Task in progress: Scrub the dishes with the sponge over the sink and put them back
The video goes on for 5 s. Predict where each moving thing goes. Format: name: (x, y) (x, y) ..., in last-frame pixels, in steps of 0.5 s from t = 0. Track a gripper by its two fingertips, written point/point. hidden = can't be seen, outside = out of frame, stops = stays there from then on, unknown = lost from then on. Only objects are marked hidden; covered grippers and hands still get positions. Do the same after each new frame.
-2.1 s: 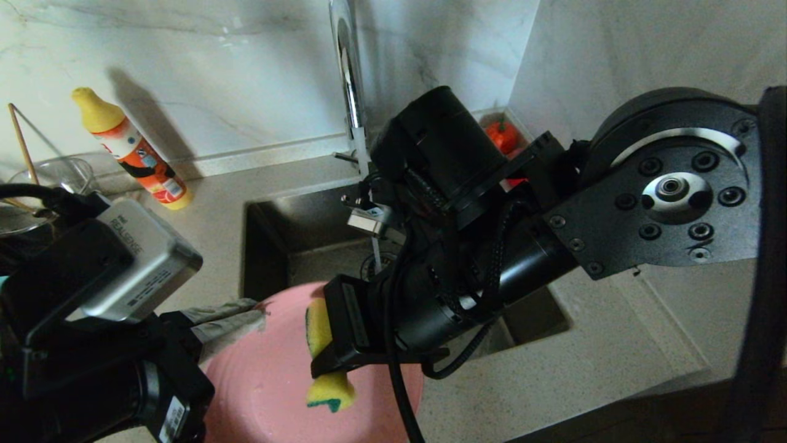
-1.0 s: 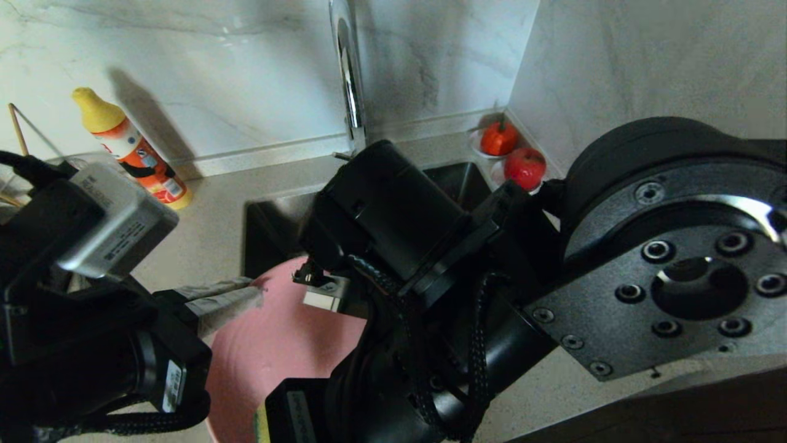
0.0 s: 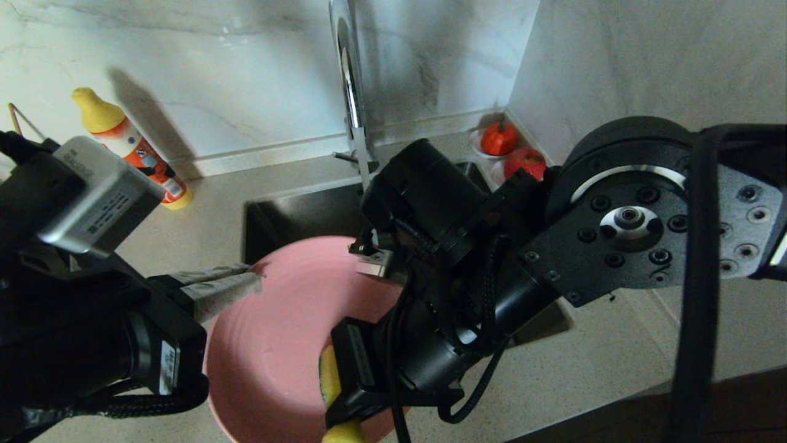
pink plate: (318, 348) (317, 351) (323, 359) (334, 370) (344, 380) (370, 328) (370, 293) (368, 259) (337, 264) (304, 271) (271, 278)
yellow and green sponge: (343, 396) (367, 376) (406, 344) (453, 306) (499, 268) (572, 301) (592, 318) (609, 334) (619, 346) (629, 359) (639, 372)
robot's left gripper: (251, 274)/(252, 275) (250, 277)/(251, 278) (252, 287)/(253, 288) (261, 311)/(262, 312) (278, 330)/(279, 330) (310, 298)/(311, 298) (311, 265)/(311, 265) (309, 244)/(310, 244) (317, 248)/(318, 248) (278, 244)/(279, 244) (217, 231)/(218, 232)
robot's right gripper: (324, 430)/(327, 430) (351, 400)/(354, 400) (368, 381)/(370, 382) (390, 351)/(392, 352) (480, 290)/(482, 291) (561, 321)/(562, 321) (591, 350)/(592, 351) (599, 357)/(600, 358) (602, 364)/(603, 365) (599, 373)/(600, 374) (631, 400)/(632, 400)

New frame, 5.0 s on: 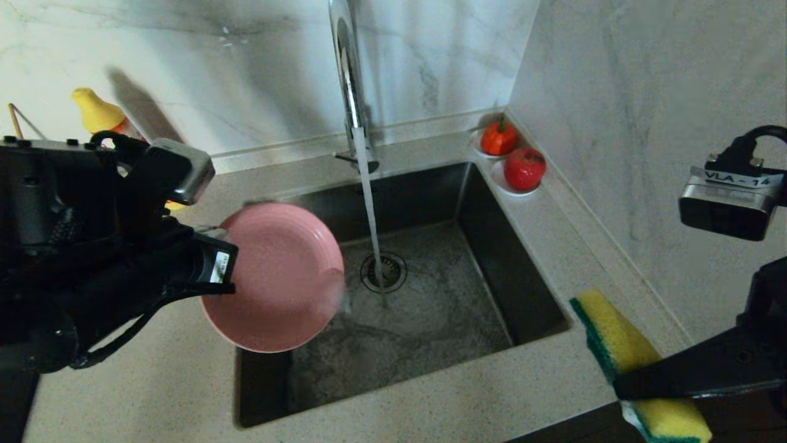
pink plate: (271, 278) (238, 270) (209, 263) (211, 292) (211, 324) (180, 314) (150, 305) (128, 298) (123, 296) stops
yellow and green sponge: (639, 372) (641, 376) (641, 379) (645, 379) (651, 380) (636, 370) (621, 359) (609, 352) (603, 352) stops
robot's left gripper: (217, 231)/(218, 232) (172, 226)/(173, 227) (150, 208)/(152, 209) (143, 246)/(144, 246) (126, 288)/(128, 288) (60, 313)/(62, 313) (49, 314)/(50, 313) (40, 311)/(42, 310) (50, 320)/(51, 320) (44, 333)/(46, 332) (12, 323)/(65, 300)
robot's right gripper: (631, 400)/(632, 400) (646, 413)/(647, 413) (632, 406)/(633, 407) (641, 417)/(642, 417) (648, 410)/(649, 411) (642, 403)/(642, 403) (615, 378)/(616, 378) (598, 375)/(599, 376) (592, 375)/(592, 375) stops

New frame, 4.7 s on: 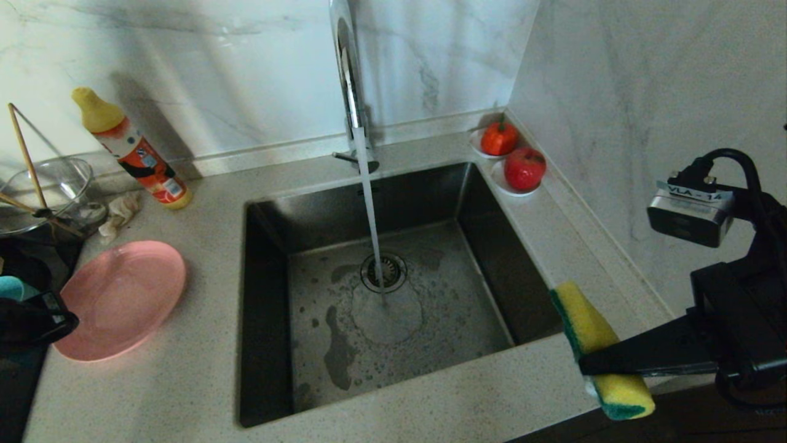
yellow and green sponge: (601, 352) (604, 353) (617, 352) (631, 352) (644, 361) (651, 367) (652, 369) (666, 384) (675, 406) (657, 408) (646, 394)
robot's left gripper: (29, 338)/(60, 324) (11, 295)/(78, 270) (105, 227)/(138, 219) (47, 242)/(48, 241) outside outside outside stops
robot's right gripper: (591, 373)/(592, 373) (593, 375)/(594, 375) (610, 376)/(611, 377) (623, 373)/(624, 373) (637, 383)/(637, 384) (644, 393)/(644, 394) (644, 386)/(645, 386) (670, 415)/(672, 414) (703, 442)/(704, 440) (666, 433)/(668, 432) (656, 402)/(658, 402)

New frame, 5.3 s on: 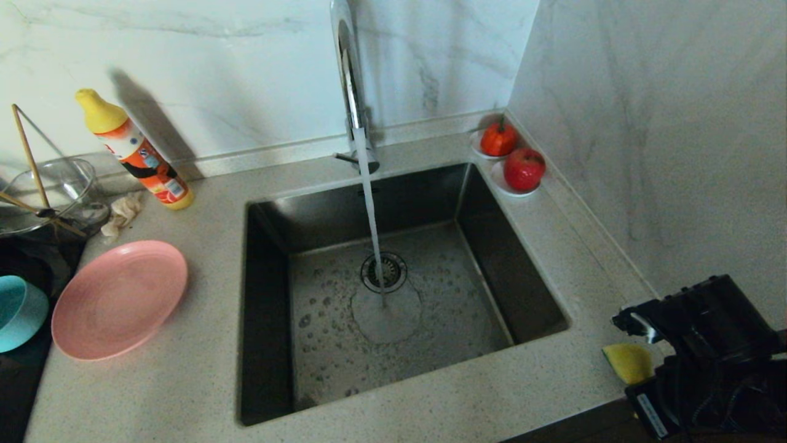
yellow and green sponge: (637, 383) (625, 359) (613, 344) (602, 331) (599, 325) stops
robot's right gripper: (640, 395)/(641, 395) (622, 372)/(623, 371) (620, 349)/(621, 349) (600, 341)/(624, 333) (587, 329)/(637, 313) (589, 328)/(652, 303) (638, 340)/(673, 323) (735, 354)/(736, 353) outside outside outside

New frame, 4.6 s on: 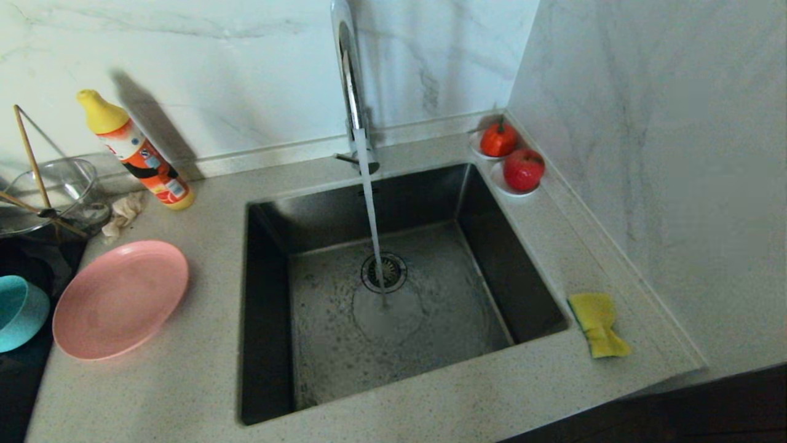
robot's left gripper: outside outside outside outside outside (82, 228)/(84, 227) (281, 203)/(282, 202) (323, 214)/(323, 214) (333, 198)/(334, 197) (333, 180)/(333, 179) (334, 171)/(335, 170)

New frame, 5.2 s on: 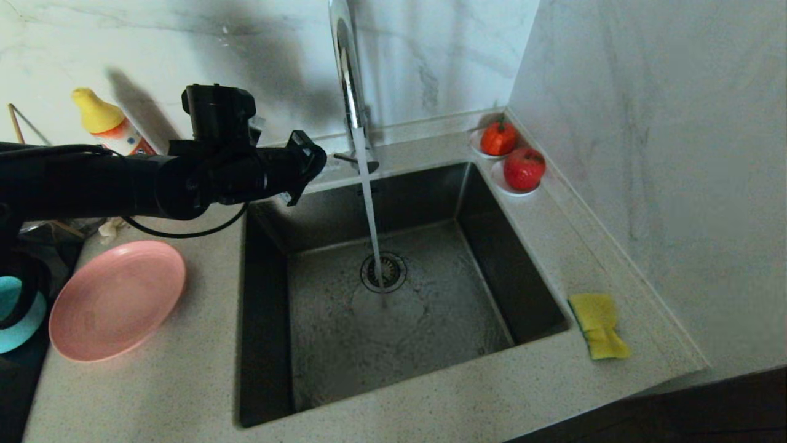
robot's left gripper: (335, 165)/(336, 165) (337, 160)/(337, 160) (337, 146)/(337, 146) (341, 142)/(341, 142) (321, 141)/(321, 141) (299, 117)/(299, 117) (243, 107)/(243, 106) outside outside outside outside

